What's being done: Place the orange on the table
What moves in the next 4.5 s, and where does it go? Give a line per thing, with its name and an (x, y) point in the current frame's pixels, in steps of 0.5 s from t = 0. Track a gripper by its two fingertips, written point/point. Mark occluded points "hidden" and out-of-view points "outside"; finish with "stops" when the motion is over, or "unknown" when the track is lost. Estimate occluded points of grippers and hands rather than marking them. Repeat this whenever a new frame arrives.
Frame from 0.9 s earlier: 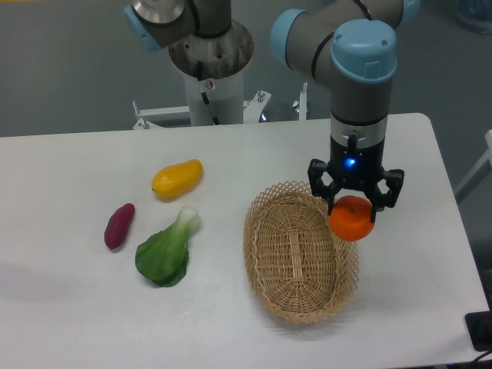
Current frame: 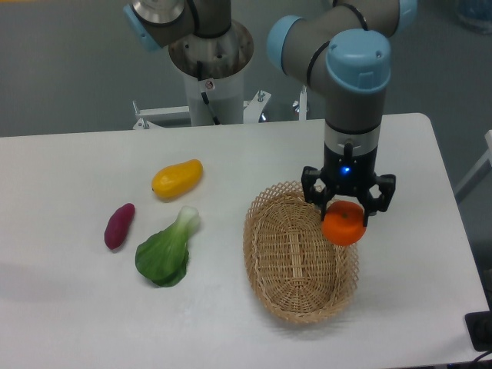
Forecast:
orange: (344, 223) (284, 257) (223, 290) (191, 306) (184, 311) (177, 314) stops
gripper: (364, 222)/(326, 217) (309, 247)/(273, 247) (233, 293)/(198, 290) (200, 306)/(168, 300) (200, 309)/(161, 300) (201, 309)/(157, 300) stops

